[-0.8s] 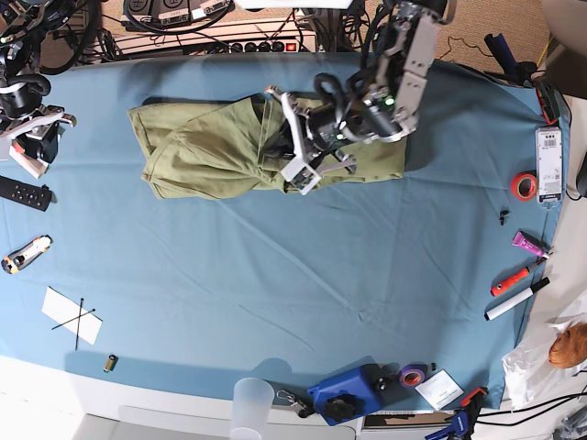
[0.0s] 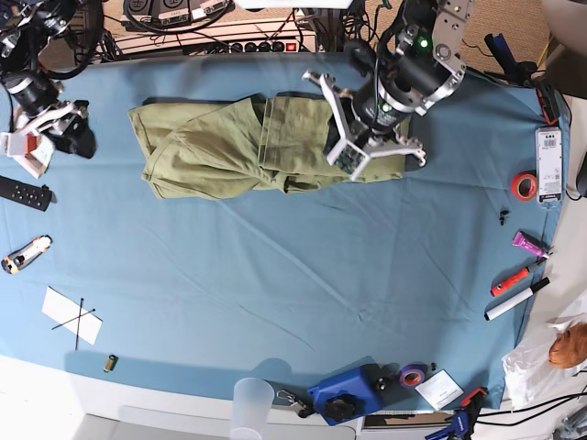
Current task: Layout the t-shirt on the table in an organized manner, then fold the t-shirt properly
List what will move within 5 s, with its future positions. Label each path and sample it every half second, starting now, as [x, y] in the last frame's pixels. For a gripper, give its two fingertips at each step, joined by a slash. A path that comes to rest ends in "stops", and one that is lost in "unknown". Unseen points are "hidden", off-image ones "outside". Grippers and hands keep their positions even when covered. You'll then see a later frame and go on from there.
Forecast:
olive green t-shirt: [266, 147] [271, 147] [275, 148] [213, 164] [164, 176] [170, 178] [191, 179] [195, 181] stops
robot's left gripper: [329, 161]/[328, 160] [332, 156]/[330, 155] [331, 157]/[330, 156] [332, 156]/[331, 155] [338, 158]/[337, 157] [384, 178]/[383, 177] [403, 182]/[402, 182] [406, 183]/[404, 182] [419, 185]/[418, 185] [295, 185]/[294, 184] [297, 193]/[296, 192]
robot's right gripper: [97, 148]/[80, 145] [160, 146]/[149, 144] [201, 152]/[189, 152] [136, 179]/[134, 178] [67, 197]/[65, 196] [103, 210]/[100, 211] [209, 192]/[206, 194] [241, 174]/[228, 183] [230, 194]/[213, 206] [111, 191]/[111, 191] [172, 164]/[172, 164]

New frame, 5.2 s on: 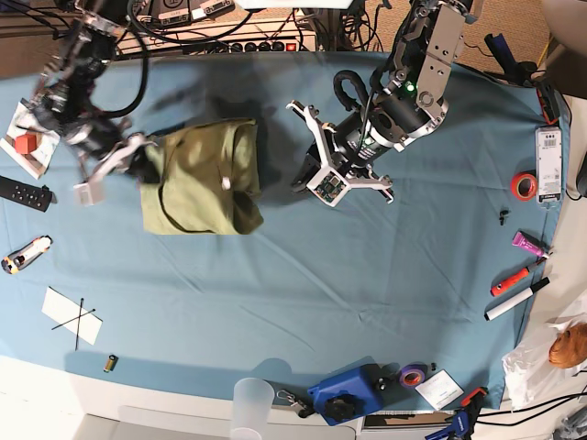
robot's left gripper: [297, 193]/[297, 192] [370, 206]/[369, 205] [456, 194]/[455, 194] [518, 156]/[517, 156] [521, 95]/[520, 95] [517, 14]/[516, 14] outside outside outside outside outside
robot's right gripper: [161, 176]/[160, 176] [201, 207]/[201, 207] [210, 195]/[209, 195] [133, 178]/[132, 178] [94, 104]/[94, 104] [108, 32]/[107, 33] outside outside outside outside outside

